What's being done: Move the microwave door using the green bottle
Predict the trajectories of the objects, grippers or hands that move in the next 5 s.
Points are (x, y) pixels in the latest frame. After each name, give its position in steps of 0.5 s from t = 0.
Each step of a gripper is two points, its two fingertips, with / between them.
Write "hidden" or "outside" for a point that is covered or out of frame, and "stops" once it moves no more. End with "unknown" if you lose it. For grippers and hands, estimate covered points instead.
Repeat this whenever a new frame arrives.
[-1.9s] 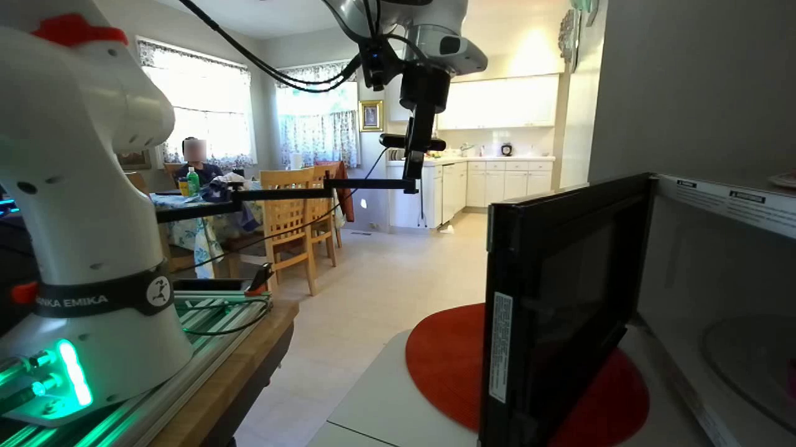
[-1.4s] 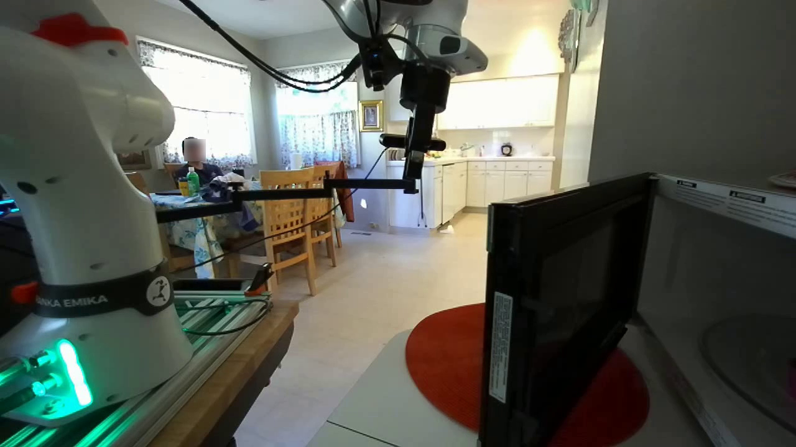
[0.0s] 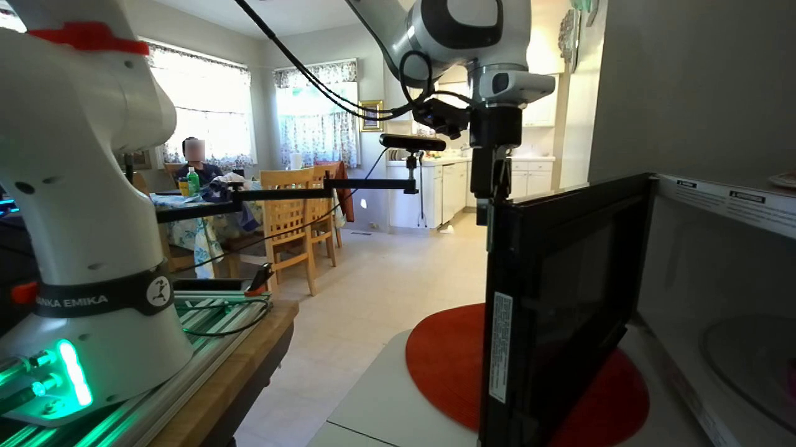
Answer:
green tea bottle: hidden hidden hidden hidden hidden hidden hidden hidden (464, 196) (449, 143) (436, 122)
gripper: (485, 225)/(498, 221) (495, 237)/(511, 230) (500, 245)/(518, 237) (504, 252)/(516, 246) (508, 253)/(517, 248) (512, 254)/(520, 250) (514, 250)/(519, 247) (507, 199)/(514, 200) (476, 113)/(487, 122) (463, 42)/(480, 56) (455, 2)/(481, 20)

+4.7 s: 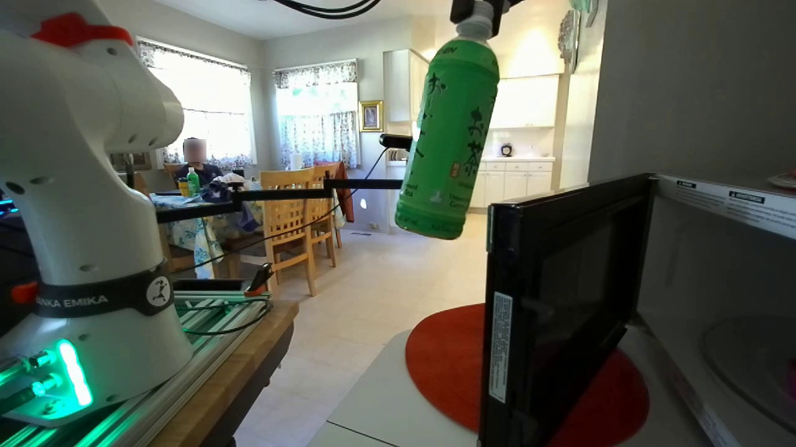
green tea bottle: (449, 132) (428, 117) (443, 133) (473, 190) (558, 209) (657, 195) (613, 194) (566, 191) (529, 181) (509, 176) (495, 175)
black microwave door: (567, 302) (567, 302) (567, 302) (567, 302) (567, 302) (566, 302) (556, 299) (541, 292) (522, 277) (514, 263) (511, 253)
gripper: (463, 22)/(485, 38) outside/(472, 7) outside/(494, 3) (472, 24)/(516, 40) (534, 50)/(575, 59) (608, 55)/(641, 56) (585, 83)/(610, 83) (545, 95)/(566, 96) (515, 101)/(532, 102) (499, 106)/(513, 106) (487, 111)/(499, 110)

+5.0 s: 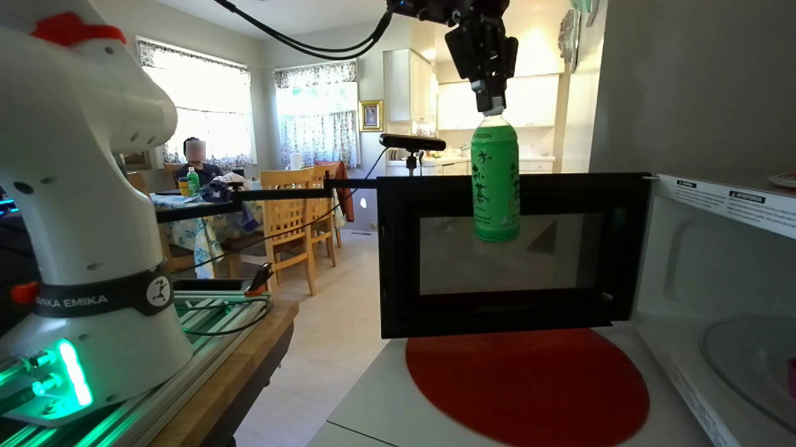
green tea bottle: (495, 175) (494, 178) (502, 183) (491, 203) (503, 254) (526, 293) (532, 320) (532, 333) stops
black microwave door: (511, 253) (513, 247) (517, 243) (523, 240) (518, 243) (515, 245) stops
gripper: (487, 111)/(499, 110) (485, 120)/(495, 118) (496, 126)/(502, 124) (486, 145)/(494, 145) (499, 186)/(509, 185) (521, 224)/(533, 221) (528, 252)/(541, 247) (525, 271)/(538, 266) (521, 270)/(541, 262) (506, 209)/(542, 204) (486, 106)/(527, 119)

